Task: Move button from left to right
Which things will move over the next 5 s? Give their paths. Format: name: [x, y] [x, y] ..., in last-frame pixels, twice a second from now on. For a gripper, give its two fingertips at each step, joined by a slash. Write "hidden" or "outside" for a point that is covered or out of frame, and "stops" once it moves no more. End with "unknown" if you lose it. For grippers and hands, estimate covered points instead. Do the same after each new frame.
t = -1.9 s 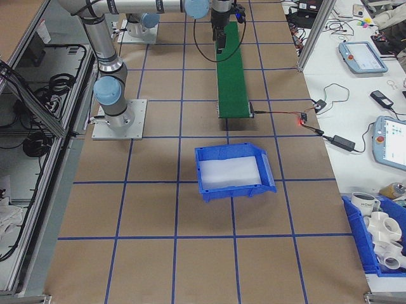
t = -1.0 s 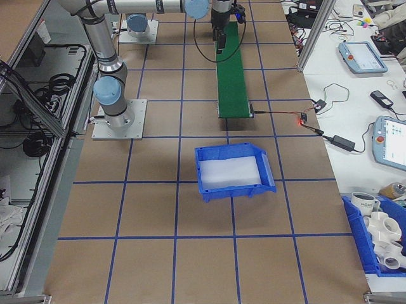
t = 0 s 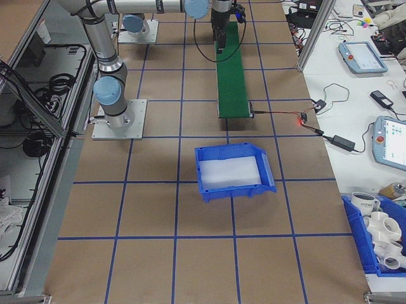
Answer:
green push button with white body: hidden hidden hidden hidden [226, 30] [227, 33] [227, 37] [227, 40] [228, 44] [228, 47] [228, 51]

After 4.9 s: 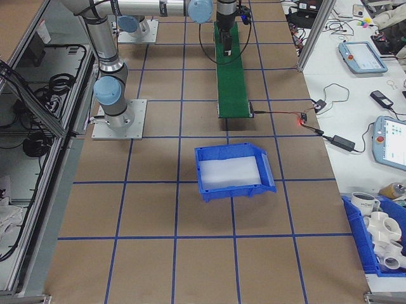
green push button with white body: [228, 51] [229, 54] [229, 58] [229, 62] [230, 66] [230, 69] [231, 73] [231, 76] [231, 80] [238, 80] [244, 105]
black robot gripper: [226, 56]/[226, 52] [231, 62]/[232, 58] [237, 68]/[237, 63] [240, 73]/[240, 67] [238, 74]/[238, 69] [236, 75]/[236, 70] [234, 78]/[234, 72] [233, 81]/[233, 76] [232, 85]/[232, 79] [239, 85]/[239, 80] [245, 110]/[245, 104]

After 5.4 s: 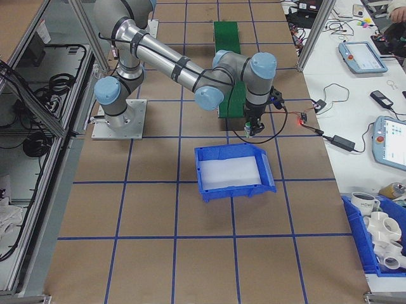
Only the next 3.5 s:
green push button with white body: [249, 130] [245, 147] [240, 165] [237, 168] stops
black robot gripper: [250, 135]/[249, 129] [246, 153]/[245, 147] [242, 170]/[241, 164] [239, 175]/[238, 167] [240, 176]/[239, 166] [237, 151]/[237, 141] [230, 104]/[230, 96] [223, 57]/[224, 52]

